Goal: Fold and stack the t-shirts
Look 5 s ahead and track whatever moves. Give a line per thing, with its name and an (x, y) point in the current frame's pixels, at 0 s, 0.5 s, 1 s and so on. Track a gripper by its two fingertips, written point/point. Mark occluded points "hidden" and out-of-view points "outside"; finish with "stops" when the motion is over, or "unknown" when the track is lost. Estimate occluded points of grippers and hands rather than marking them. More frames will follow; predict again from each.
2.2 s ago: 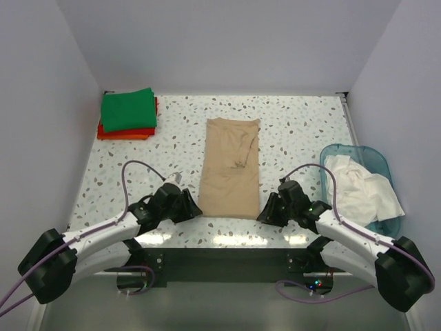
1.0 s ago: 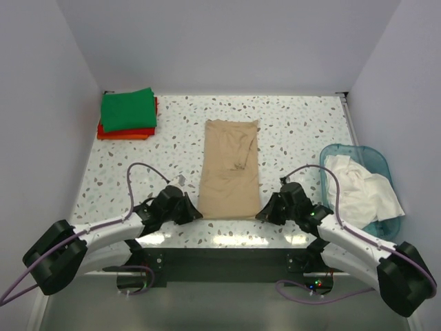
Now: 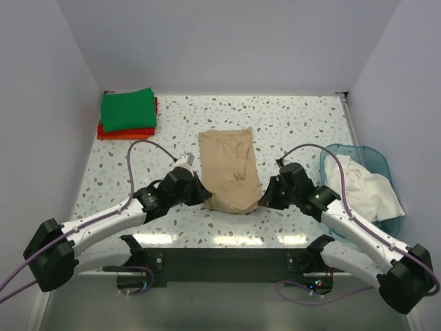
tan t-shirt: (230, 172) (229, 163) (229, 157) (227, 146) stops
robot's left gripper: (210, 195)/(210, 195) (210, 167)/(210, 167) (208, 140)/(208, 140) (200, 130)/(201, 129) (190, 121)/(193, 118) (214, 130)/(214, 130) (202, 128)/(202, 128) (197, 124)/(201, 120) (220, 145)/(223, 143) (220, 164)/(222, 163) (211, 156)/(217, 152)
robot's right gripper: (259, 203)/(259, 203) (257, 167)/(257, 167) (246, 136)/(246, 136) (242, 120)/(244, 122) (245, 115)/(250, 119) (227, 126)/(229, 127) (237, 118)/(239, 121) (244, 118)/(246, 121) (241, 116)/(244, 119) (230, 144)/(233, 147) (233, 147)/(237, 149)

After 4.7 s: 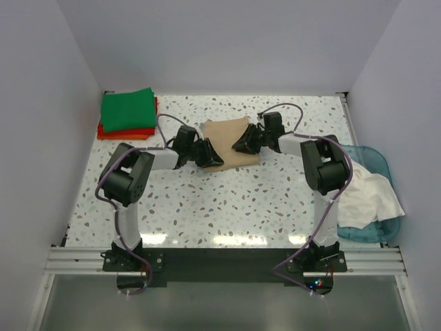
tan t-shirt: (227, 145) (227, 145) (227, 145) (230, 144) (191, 126) (161, 112) (149, 106) (144, 102) (140, 98) (137, 104) (136, 108)
robot's left gripper: (219, 163)/(222, 162) (195, 148)/(204, 143) (196, 151)/(205, 146) (209, 146)/(211, 146) (180, 120)/(180, 120) (148, 98)/(149, 98) (139, 93)/(140, 93) (130, 89)/(131, 89) (128, 83)/(129, 83) (117, 85)/(117, 85) (101, 102)/(118, 96)
robot's right gripper: (233, 147)/(236, 150) (234, 146)/(238, 148) (236, 142)/(240, 145) (241, 137)/(245, 140) (241, 157)/(246, 159) (245, 165)/(250, 167) (247, 168)/(252, 170) (249, 168)/(254, 170) stops

